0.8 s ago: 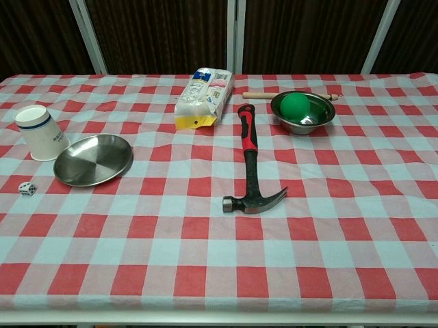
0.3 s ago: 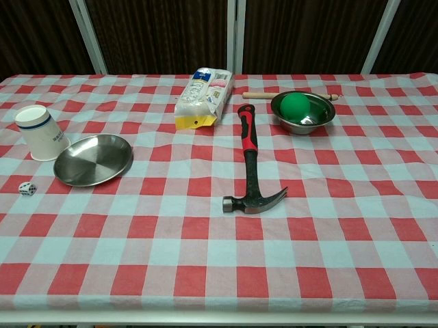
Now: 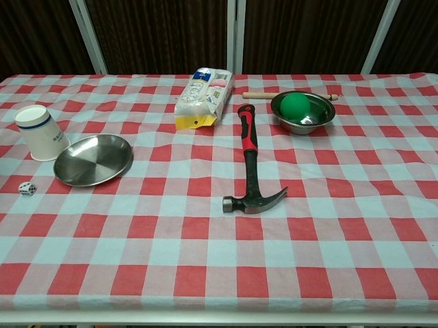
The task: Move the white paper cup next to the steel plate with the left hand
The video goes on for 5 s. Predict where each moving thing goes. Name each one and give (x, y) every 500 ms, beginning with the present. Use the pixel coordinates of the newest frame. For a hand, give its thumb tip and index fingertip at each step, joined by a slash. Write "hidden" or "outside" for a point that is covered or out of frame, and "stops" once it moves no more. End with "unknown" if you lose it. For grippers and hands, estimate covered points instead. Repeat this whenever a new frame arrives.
white paper cup: (42, 133) (42, 133) (42, 133) (42, 133) (42, 133) (42, 133) (42, 133) (42, 133) (41, 134) (45, 127) (62, 109)
round steel plate: (93, 160) (93, 160) (93, 160) (93, 160) (93, 160) (93, 160) (93, 160) (93, 160) (93, 160) (97, 159) (115, 164)
small white die: (27, 189) (27, 189) (27, 189) (31, 185) (66, 164) (92, 154) (95, 153) (94, 152) (94, 152) (99, 152) (135, 164)
left black robot hand: outside (27, 184)/(39, 161) (25, 194)/(36, 179) (30, 190)/(38, 179) (64, 168)/(71, 159) (64, 149)/(77, 129) (42, 139)/(49, 110) (31, 136)/(31, 101) (44, 135)/(42, 107) (46, 124)/(43, 99) (63, 107)/(62, 81)

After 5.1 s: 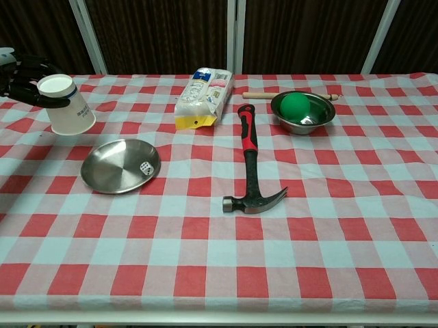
white paper cup: (66, 105) (100, 122) (111, 141) (117, 148) (112, 148) (99, 140) (91, 135) (90, 136) (90, 137) (80, 129) (75, 103)
round steel plate: (120, 166) (120, 166) (118, 164) (114, 162) (107, 158) (101, 154) (100, 153) (95, 150) (92, 149) stops
small white die: (146, 168) (130, 160) hidden hidden hidden hidden hidden hidden hidden hidden (87, 144)
left black robot hand: (68, 102)/(67, 77) (101, 120)/(104, 93) (112, 140)/(116, 114) (117, 147)/(122, 122) (112, 147)/(117, 122) (100, 139)/(102, 113) (93, 133)/(93, 108) (92, 134)/(92, 109) (93, 134)/(93, 109) (83, 127)/(82, 103) (77, 100)/(75, 75)

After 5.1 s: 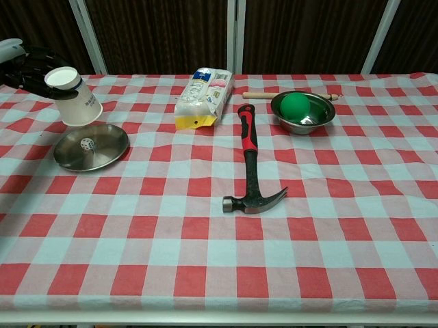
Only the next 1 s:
white paper cup: (74, 97) (84, 103) (84, 103)
left black robot hand: (77, 94)/(74, 69) (83, 97)/(83, 77) outside

